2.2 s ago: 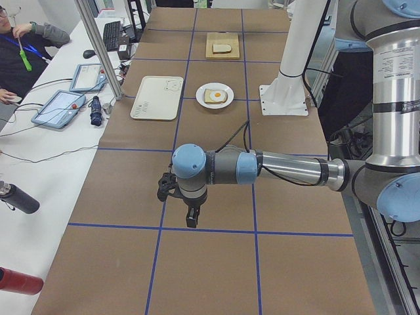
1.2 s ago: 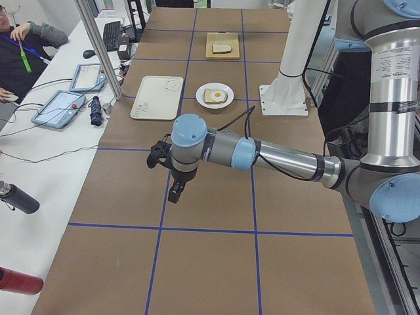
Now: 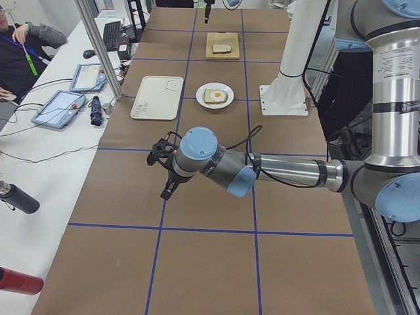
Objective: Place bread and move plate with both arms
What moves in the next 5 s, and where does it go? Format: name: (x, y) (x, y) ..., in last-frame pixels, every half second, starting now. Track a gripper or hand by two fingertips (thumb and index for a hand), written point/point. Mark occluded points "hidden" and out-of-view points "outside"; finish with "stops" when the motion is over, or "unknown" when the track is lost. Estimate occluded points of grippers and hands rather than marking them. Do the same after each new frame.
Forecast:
green-handled reacher tool: (23, 43) (23, 45) (20, 45) (15, 44) (9, 42) (7, 39) (7, 37) (6, 36) (4, 33) (4, 30) (3, 27)
hand on the left: (11, 93)/(10, 98) (11, 92)/(9, 98) (10, 92)/(9, 98) (10, 92)/(9, 97) (10, 92)/(9, 97) (10, 92)/(9, 97) (9, 92)/(7, 97) (7, 91)/(5, 96) (4, 92)/(2, 96) outside outside
hand on the right: (18, 37)/(14, 41) (19, 39)/(15, 43) (18, 39)/(14, 43) (15, 38)/(10, 41) (13, 36)/(7, 39) (10, 35)/(4, 37) (9, 36)/(3, 37) (8, 36)/(2, 36) (5, 35)/(1, 36) (4, 34)/(0, 34) (3, 33)/(0, 32)
robot's right gripper: (207, 24)/(208, 21) (209, 40)/(210, 37) (212, 46)/(213, 44) (215, 47)/(215, 45) (216, 48)/(216, 46) (216, 47)/(216, 47) (217, 46)/(217, 46) (217, 40)/(217, 40) (216, 36)/(216, 36) (216, 39)/(216, 39) (215, 35)/(215, 35)

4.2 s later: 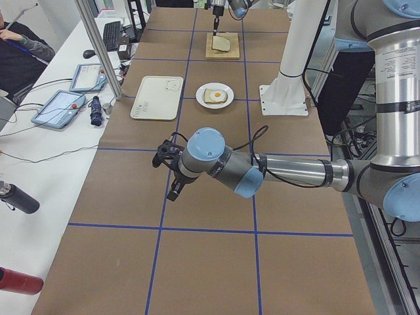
plain bread slice: (221, 43) (220, 42) (219, 41) (218, 46) (218, 57) (217, 68) (220, 80) (221, 89) (216, 91) stops
hand on the left: (3, 92)/(1, 96) outside outside outside outside outside outside (2, 73)/(6, 80) stops
robot's left gripper: (171, 195)/(183, 173) (171, 194)/(183, 173) (171, 195)/(183, 174) (171, 196)/(183, 175) (172, 197)/(183, 175) (177, 203)/(187, 181) stops
robot's right gripper: (216, 37)/(216, 37) (216, 38)/(216, 38) (215, 34)/(215, 34) (211, 30)/(211, 30) (206, 37)/(206, 38) (211, 60)/(211, 60) (217, 76)/(217, 76) (215, 80)/(215, 80) (210, 82)/(210, 82) (207, 85)/(207, 85) (200, 80)/(199, 78)

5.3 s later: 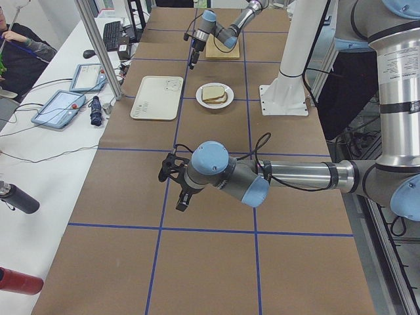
robot's left gripper: (180, 204)/(189, 181) (179, 199)/(188, 177) (176, 184)/(187, 163) (184, 158)/(191, 138) (195, 130)/(199, 112) (208, 113)/(210, 97) (213, 111)/(214, 97) (217, 109)/(218, 100) stops
robot's right gripper: (192, 70)/(191, 68) (181, 45)/(180, 40) (196, 19)/(194, 13) (217, 9)/(215, 3) (219, 6)/(218, 0) (216, 4)/outside stops

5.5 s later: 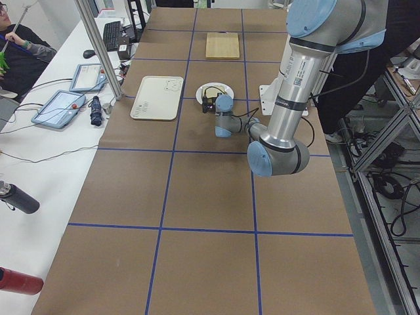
plain bread slice: (213, 93) (214, 92) (214, 91) (215, 90) (215, 89) (211, 85) (204, 79) (184, 80) (164, 82) (155, 85) (153, 88)
white round plate: (215, 96) (215, 94) (216, 93) (216, 93) (217, 92) (213, 89) (206, 83) (187, 83) (167, 85) (159, 88) (157, 91)
bread slice with fried egg: (215, 96) (216, 95) (216, 94) (217, 93) (217, 92) (213, 89) (206, 83) (186, 84) (166, 85) (158, 88) (156, 91)
hand on the left: (3, 71)/(3, 79) (4, 70)/(6, 79) (8, 69)/(12, 77) (15, 67)/(20, 75) (22, 65)/(28, 73) (26, 65)/(31, 72) (27, 66)/(31, 72) stops
hand on the right: (11, 37)/(5, 37) (9, 39)/(3, 39) (9, 39)/(3, 40) (9, 39)/(3, 40) (10, 39)/(3, 41) (9, 40)/(3, 41) (9, 41)/(2, 43) (8, 42)/(2, 44) (8, 44)/(1, 45) stops
robot's left gripper: (218, 109)/(219, 103) (220, 108)/(220, 104) (220, 106)/(220, 105) (221, 106)/(221, 104) (221, 103)/(221, 102) (221, 100)/(221, 99) (214, 91)/(214, 90) (198, 87)/(198, 87) (178, 89)/(177, 88) (170, 94)/(170, 93) (170, 95)/(169, 93)

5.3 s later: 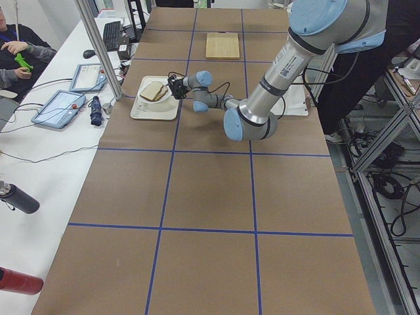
hand on the right: (8, 45)/(1, 48) (8, 46)/(1, 48) (8, 46)/(1, 49) (9, 47)/(3, 51) (9, 47)/(3, 53) (8, 48)/(3, 54) (9, 48)/(3, 56) (12, 49)/(8, 56) (15, 49)/(11, 55) (16, 49)/(13, 54) (18, 48)/(14, 53)
robot's left gripper: (172, 94)/(168, 85) (182, 93)/(175, 79) (189, 91)/(187, 75) (185, 109)/(191, 96) (160, 134)/(173, 125) (143, 160)/(160, 151) (153, 209)/(170, 193) (171, 235)/(184, 213) (176, 234)/(189, 212) (183, 239)/(194, 216) (188, 243)/(198, 220)

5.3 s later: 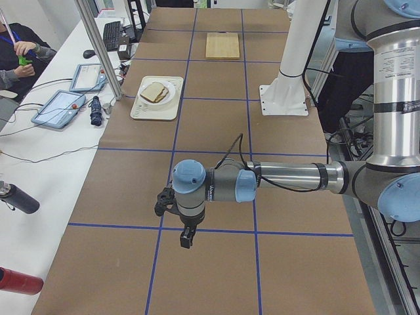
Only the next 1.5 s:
hand on the left: (31, 65)/(33, 70) (23, 58)/(31, 63) (18, 54)/(30, 60) (19, 56)/(31, 62)
hand on the right: (18, 47)/(15, 53) (17, 44)/(14, 45) (16, 44)/(13, 43) (18, 49)/(14, 50)

